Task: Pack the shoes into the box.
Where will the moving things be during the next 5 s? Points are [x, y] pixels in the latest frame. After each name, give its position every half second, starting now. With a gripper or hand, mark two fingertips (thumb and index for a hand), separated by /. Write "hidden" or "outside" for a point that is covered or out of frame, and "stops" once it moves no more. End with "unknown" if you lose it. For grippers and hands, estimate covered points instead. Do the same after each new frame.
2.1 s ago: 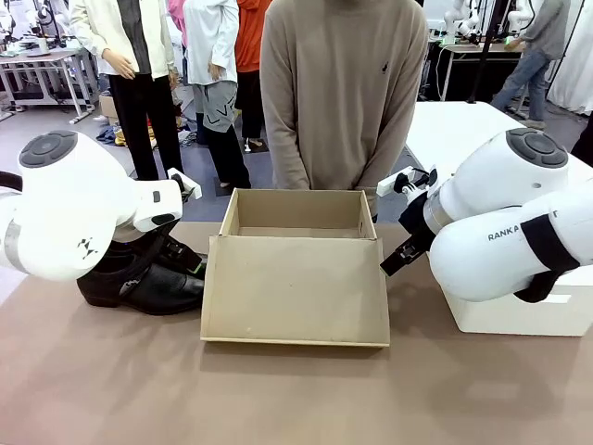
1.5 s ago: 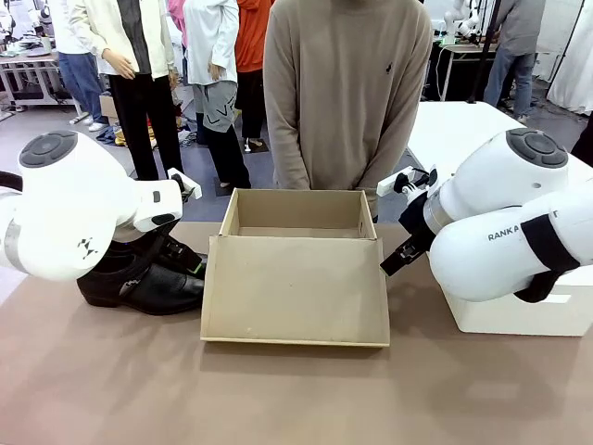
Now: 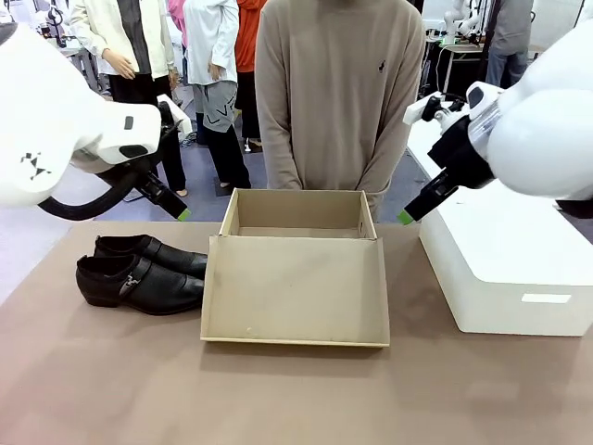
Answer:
white tissue paper: [508, 234] [508, 234] [508, 234] [508, 234] [508, 234] [508, 234] [514, 219] [502, 169] [444, 105] [349, 129] [285, 167]
hand on the left: outside outside outside outside outside outside outside [347, 169]/[349, 182] [398, 126]/[418, 144] outside outside
hand on the right: outside outside outside outside outside [518, 238]/[544, 231] outside outside outside outside [348, 151]/[344, 153]
robot's left gripper: [184, 217]/[156, 192] [174, 203]/[158, 172] [160, 198]/[158, 171] [158, 199]/[158, 173] [159, 201]/[158, 174] [158, 201]/[157, 174] [124, 198]/[129, 169] [99, 186]/[115, 161] [107, 186]/[122, 162] [108, 183]/[123, 159] [109, 191]/[124, 169]
robot's right gripper: [427, 198]/[400, 220] [428, 179]/[417, 203] [432, 180]/[435, 204] [434, 170]/[435, 195] [437, 172]/[438, 197] stops

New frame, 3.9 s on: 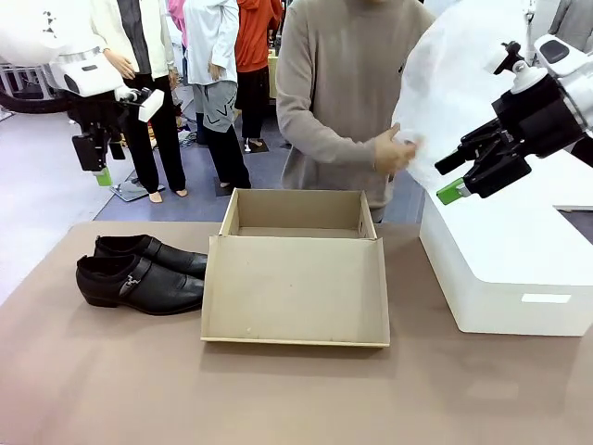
white tissue paper: [463, 100] [368, 124] [288, 155] [278, 194] [278, 204] [282, 223] [298, 230] [296, 251] [298, 257] [301, 260] [301, 262]
hand on the left: [398, 126]/[418, 144] outside outside [249, 161]/[242, 169] [256, 208]/[230, 211] [281, 278]/[260, 304] [329, 320]/[322, 322] [314, 324]/[315, 332] [317, 328]/[319, 336] [325, 332]/[326, 338] [322, 311]/[319, 320]
hand on the right: outside outside [351, 157]/[351, 162] [339, 140]/[326, 136] [328, 145]/[314, 141] [334, 152]/[320, 157] [340, 157]/[330, 165] [291, 171]/[285, 180] [317, 176]/[317, 182] [361, 179]/[369, 180] [341, 198]/[346, 204]
robot's left gripper: [105, 184]/[121, 160] [108, 183]/[123, 159] [109, 189]/[124, 166] [115, 203]/[128, 184] [122, 215]/[134, 196] [121, 222]/[133, 202] [119, 229]/[131, 209] [120, 228]/[132, 209] [123, 238]/[135, 220] [127, 240]/[138, 222] [128, 245]/[139, 228]

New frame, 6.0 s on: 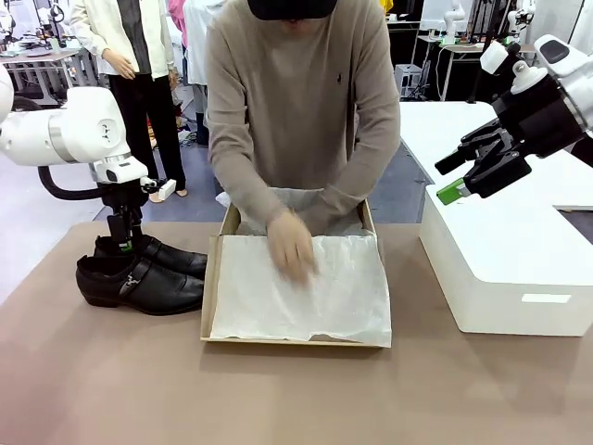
black leather shoe: [152, 258] [152, 258] [151, 258] [148, 252] [144, 241] [137, 228] [131, 214] [131, 217] [126, 202] [145, 182] [183, 173]
hand on the left: [316, 271]/[306, 283] [290, 204]/[278, 223] [275, 193]/[269, 211] [268, 190]/[269, 201] [266, 181]/[269, 190] [280, 158]/[278, 166] [298, 131]/[289, 139] [317, 120]/[310, 131] [275, 174]/[270, 185] outside outside
hand on the right: [301, 237]/[301, 251] [307, 215]/[312, 233] [321, 199]/[322, 216] [334, 192]/[330, 206] [344, 187]/[339, 201] [347, 172]/[340, 184] [348, 155]/[339, 164] [378, 211]/[381, 220] outside outside outside
robot's left gripper: [129, 257]/[140, 241] [131, 260]/[140, 248] [134, 259]/[137, 254] [135, 257]/[136, 256] [131, 243]/[131, 242] [119, 217]/[119, 216] [112, 207]/[112, 206] [113, 210]/[113, 209] [108, 199]/[109, 198] [122, 171]/[123, 170] [167, 162]/[168, 161]

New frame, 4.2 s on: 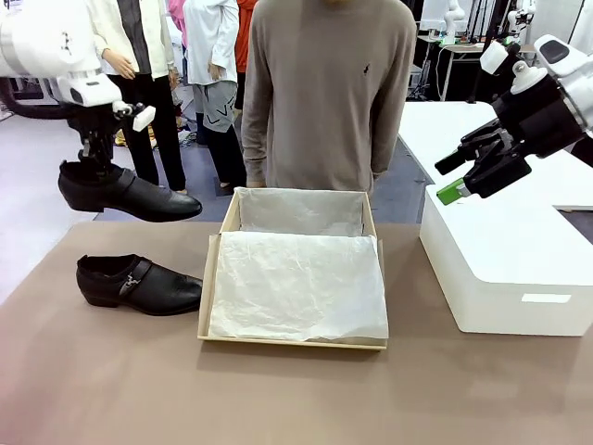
black leather shoe: [125, 194] [158, 173] [199, 173] [211, 173] [222, 172] [237, 172] [266, 177] [275, 185] [284, 193] [290, 201] [292, 209]
robot's left gripper: [108, 185]/[109, 184] [139, 166]/[139, 165] [181, 165]/[182, 164] [187, 169]/[188, 168] [190, 171]/[190, 170] [218, 167]/[218, 167] [244, 174]/[244, 173] [259, 182]/[260, 181] [266, 188]/[266, 187] [269, 195]/[269, 194] [271, 205]/[271, 205]

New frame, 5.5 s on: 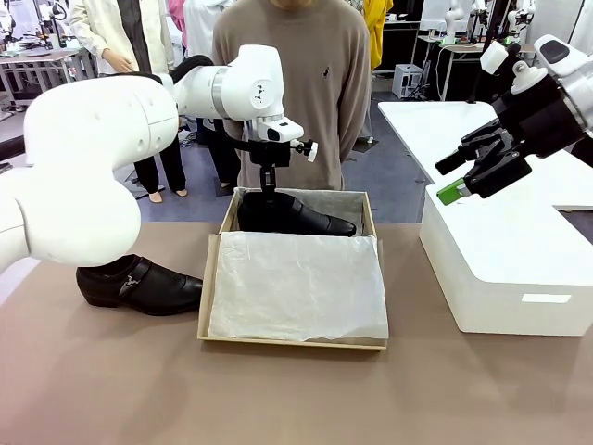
black leather shoe: [293, 218] [290, 230] [289, 234] [289, 234] [289, 234] [289, 234] [289, 234] [289, 234] [289, 234] [292, 229] [299, 217]
hand on the left: outside outside outside outside outside outside [288, 163]/[281, 172] [276, 188]/[268, 194] [263, 216]/[257, 223] [266, 216]/[261, 226] [274, 201]/[266, 210]
hand on the right: outside outside outside outside outside outside [335, 186]/[345, 197] [327, 176]/[337, 190] [319, 176]/[329, 191] [320, 193]/[325, 206] [320, 197]/[319, 213]
robot's left gripper: [272, 213]/[272, 213] [270, 214]/[271, 209] [264, 195]/[265, 184] [260, 185]/[262, 173] [262, 188]/[264, 176] [262, 188]/[264, 176] [237, 167]/[242, 157] [210, 151]/[214, 136] [153, 186]/[163, 167] [146, 191]/[159, 173] [144, 191]/[157, 173]

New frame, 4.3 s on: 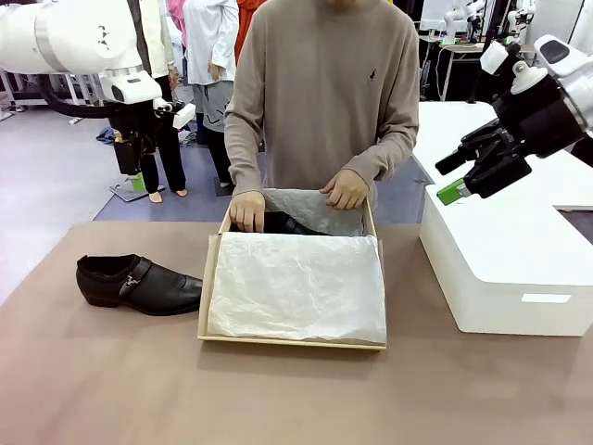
black leather shoe: [289, 234] [296, 222] [303, 210] [303, 214] [303, 222] [303, 222] [303, 222] [303, 222] hidden hidden hidden
white tissue paper: [298, 266] [298, 266] [298, 266] [298, 266] [298, 266] [298, 266] [298, 263] [298, 252] [298, 273] stops
hand on the left: [262, 222]/[259, 233] [271, 207]/[264, 217] [279, 192]/[269, 201] [277, 196]/[272, 212] [272, 204]/[274, 231] [260, 174]/[255, 180] [258, 179]/[247, 188] [255, 172]/[248, 181] [292, 205]/[275, 226] [289, 217]/[273, 233] [288, 221]/[275, 234]
hand on the right: [321, 191]/[328, 203] [320, 195]/[321, 210] [320, 199]/[315, 217] [317, 203]/[310, 224] [314, 206]/[307, 230] [314, 197]/[312, 222] [339, 175]/[336, 181] [345, 186]/[349, 192] [347, 219]/[358, 219] [326, 219]/[335, 231] [313, 215]/[321, 234]
robot's left gripper: [140, 190]/[154, 171] [144, 191]/[158, 173] [144, 191]/[157, 173] [139, 195]/[153, 177] [108, 215]/[122, 195] [103, 243]/[117, 223] [104, 245]/[118, 225] [105, 246]/[119, 226] [106, 255]/[122, 235] [103, 261]/[120, 241] [106, 264]/[123, 245]

